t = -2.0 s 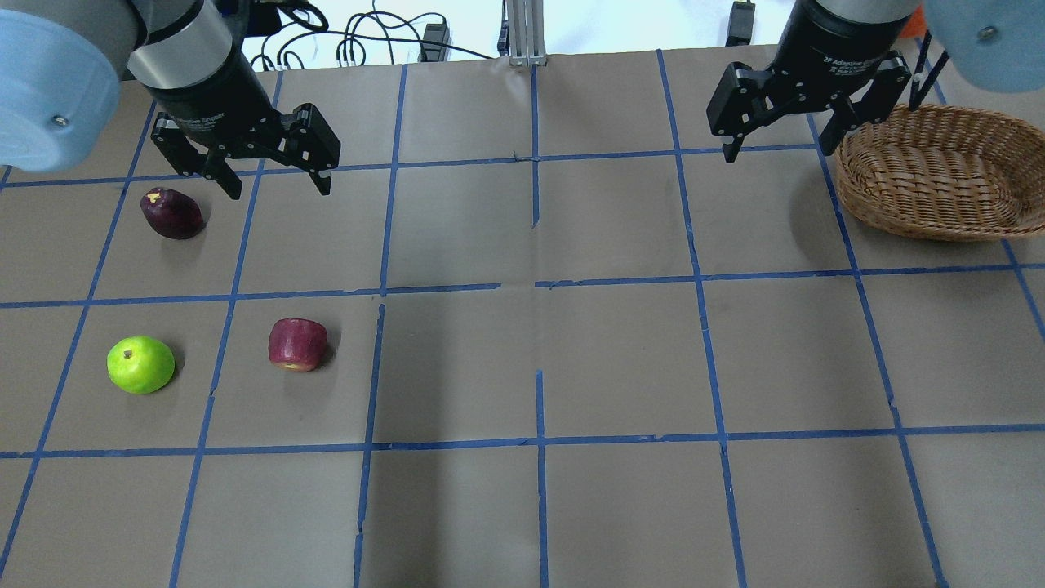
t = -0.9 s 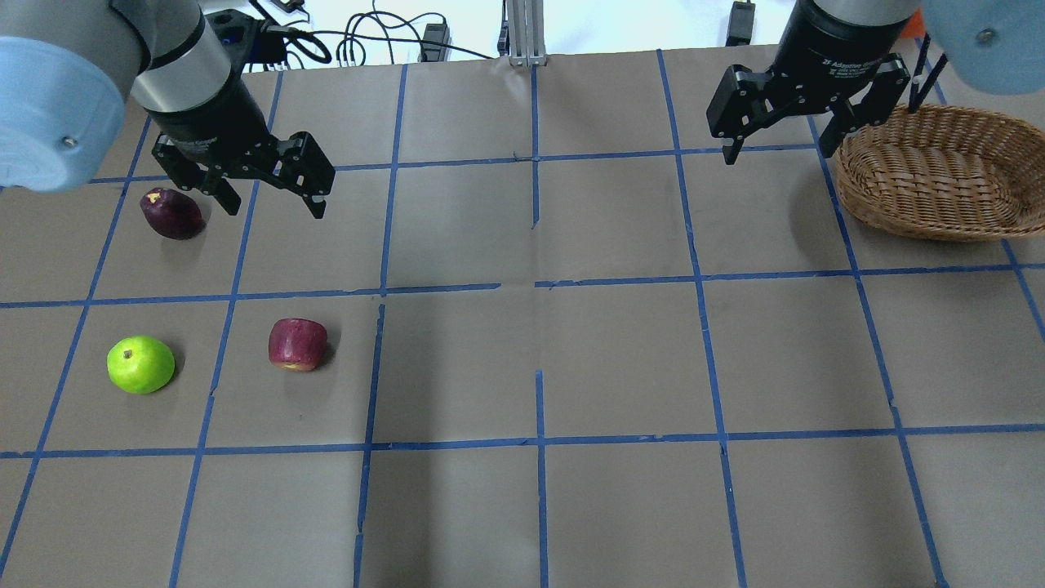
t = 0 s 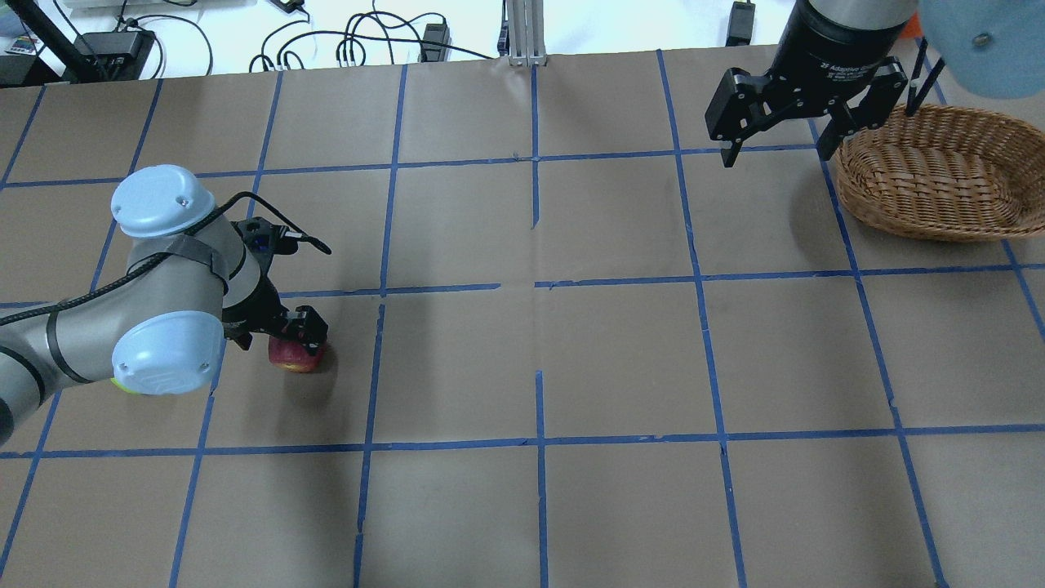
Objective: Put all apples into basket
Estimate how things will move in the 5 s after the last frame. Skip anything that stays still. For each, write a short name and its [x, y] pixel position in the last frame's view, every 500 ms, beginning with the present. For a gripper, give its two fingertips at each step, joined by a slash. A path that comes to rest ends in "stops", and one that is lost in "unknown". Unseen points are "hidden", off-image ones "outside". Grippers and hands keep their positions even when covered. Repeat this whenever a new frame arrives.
red apple: [297, 345] [297, 345] [302, 341] [348, 308] [394, 276] [457, 263] [526, 261] stops
robot's left gripper: [252, 341]/[312, 347] [262, 346]/[320, 352] [267, 339]/[321, 346] [268, 317]/[314, 320] [340, 272]/[388, 265] [463, 255]/[509, 246] [502, 269]/[551, 259] [461, 264]/[520, 252] [296, 241]/[362, 240] [132, 298]/[196, 305] [85, 340]/[143, 347]
robot's right gripper: [729, 160]/[816, 155] [728, 161]/[816, 155] [728, 163]/[815, 158] [728, 164]/[815, 159] [729, 164]/[817, 158] [734, 163]/[821, 158] [734, 164]/[822, 158] [731, 165]/[818, 160] [667, 165]/[744, 159] [523, 207]/[585, 203] [498, 256]/[555, 247]

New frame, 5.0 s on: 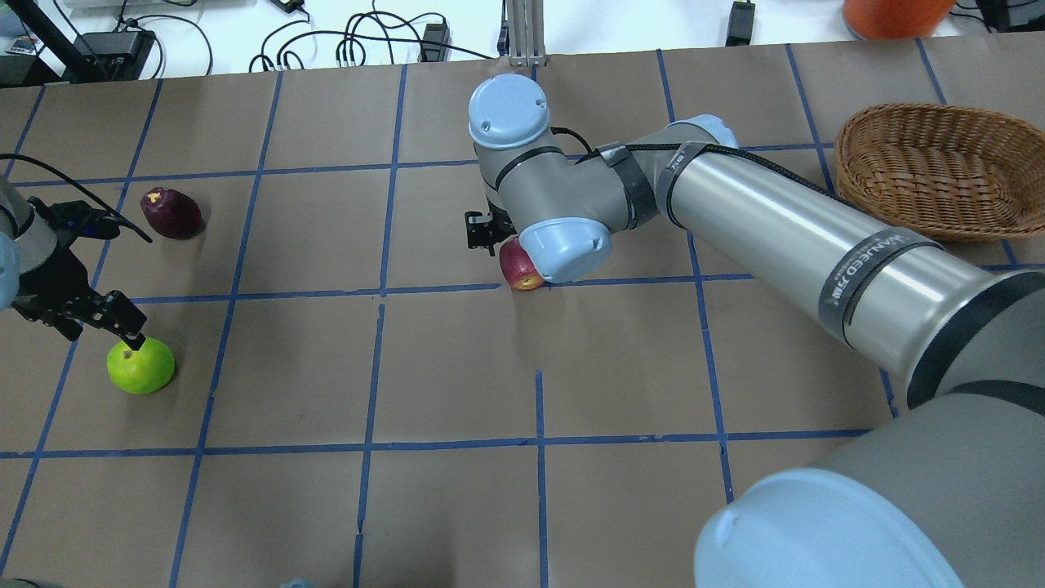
red apple: [526, 261] [532, 262] [567, 237] [723, 178] [940, 159] [1016, 185] [1016, 184] [1016, 188] [1016, 196] [1016, 196] hidden
green apple: [140, 364] [140, 364] [140, 364] [144, 358] [193, 317] [294, 254] [441, 257] [517, 275] [536, 279] stops
robot's left gripper: [87, 341]/[145, 348] [114, 352]/[167, 359] [110, 356]/[163, 364] [119, 357]/[164, 363] [146, 310]/[196, 314] [269, 254]/[321, 246] [430, 255]/[480, 245] [502, 280]/[551, 273] [505, 275]/[561, 265] [436, 244]/[495, 231] [269, 190]/[331, 187]
robot's right gripper: [499, 257]/[556, 248] [505, 266]/[559, 256] [536, 232]/[582, 225] [727, 156]/[782, 149] [958, 159]/[1013, 145] [993, 186]/[1043, 173] [998, 178]/outside [999, 150]/outside [909, 132]/[970, 120] [792, 143]/[852, 133] [622, 197]/[684, 190]

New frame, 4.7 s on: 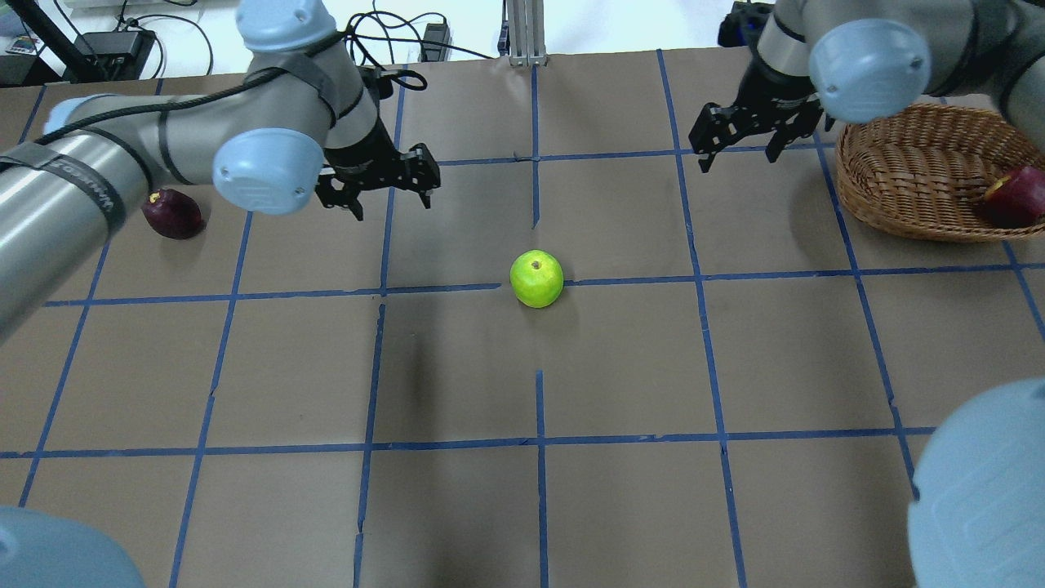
green apple: [536, 279] [536, 279] [538, 277] [557, 257] [612, 227] [806, 176] [958, 162] [973, 174] [959, 174] stops
dark purple apple: [171, 212] [171, 212] [171, 212] [171, 212] [171, 212] [170, 211] [174, 205] [251, 204] [405, 226] [484, 245] [507, 255]
robot's left gripper: [366, 217]/[426, 206] [173, 177]/[238, 179] [122, 174]/[179, 182] [129, 197]/[179, 209] [136, 205]/[185, 216] [146, 210]/[192, 218] [149, 204]/[190, 210] [218, 202]/[266, 197] [390, 225]/[440, 215] [491, 265]/[536, 252] [500, 268]/[556, 253]
robot's right gripper: [709, 166]/[770, 157] [547, 227]/[609, 221] [508, 275]/[565, 270] [515, 273]/[567, 269] [570, 226]/[622, 225] [784, 168]/[838, 160] [938, 170]/[988, 152] [950, 175]/[1000, 157] [949, 167]/[1005, 150] [927, 155]/[985, 141] [845, 152]/[906, 143]

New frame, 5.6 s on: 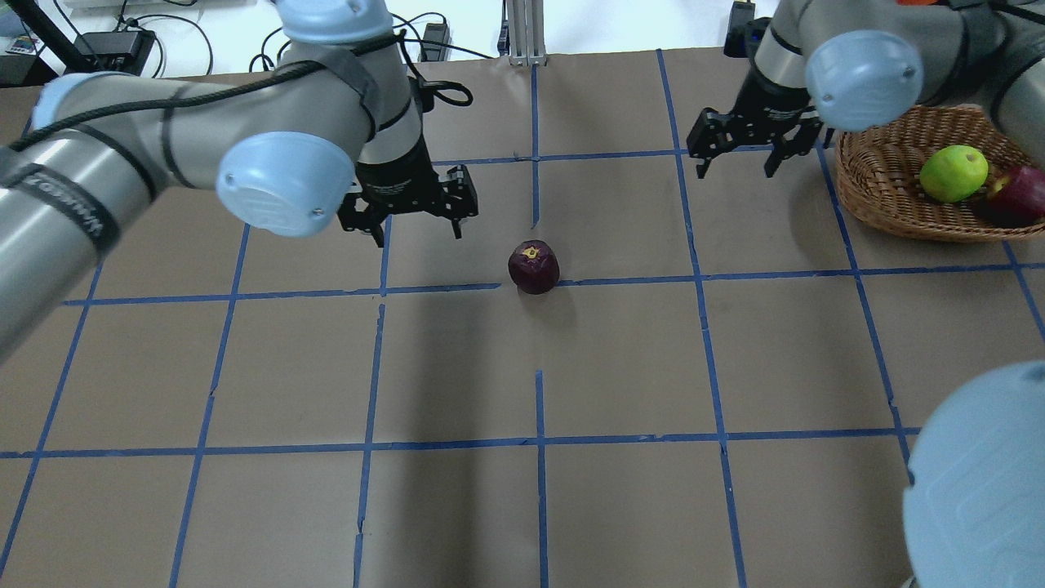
dark purple apple: [532, 266] [530, 267] [528, 268] [531, 267] [600, 240] [738, 184] [835, 164] [903, 170] [914, 182] [908, 188] [908, 188]
robot's left gripper: [390, 242]/[458, 233] [274, 254]/[355, 251] [258, 221]/[340, 219] stops
robot's right gripper: [706, 173]/[769, 172] [546, 202]/[609, 208] [497, 247]/[556, 252] [503, 269]/[559, 272] [521, 247]/[567, 251] [670, 181]/[721, 180] [865, 162]/[917, 152] [898, 171]/[947, 159] [897, 158]/[958, 144] [796, 124]/[864, 115] [629, 169]/[708, 160]

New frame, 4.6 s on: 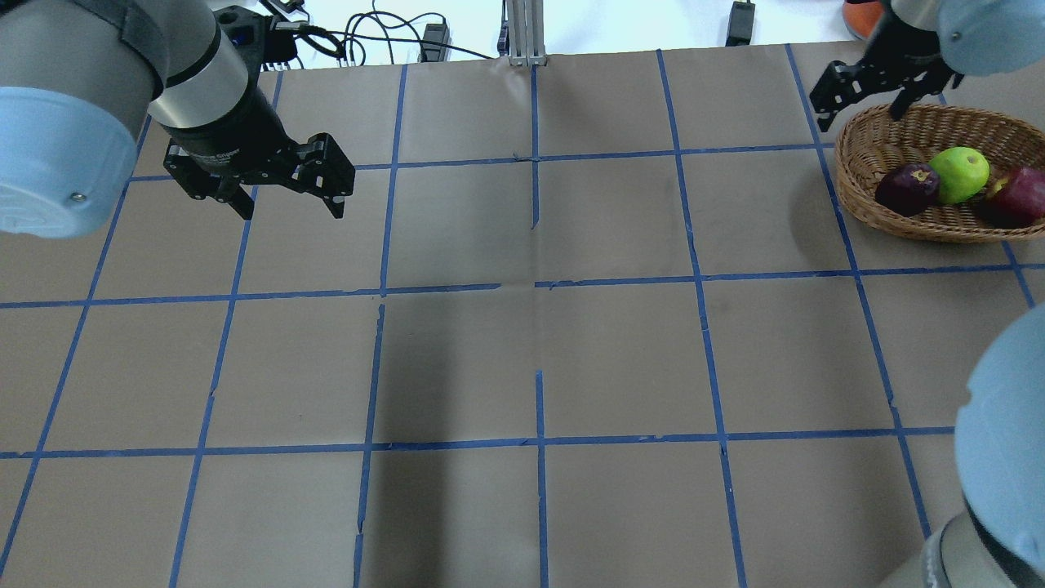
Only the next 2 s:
robot's right gripper: [756, 127]/[826, 119] [624, 176]/[704, 166] [670, 178]/[752, 173] [719, 171]/[805, 171] [722, 182]/[807, 183]

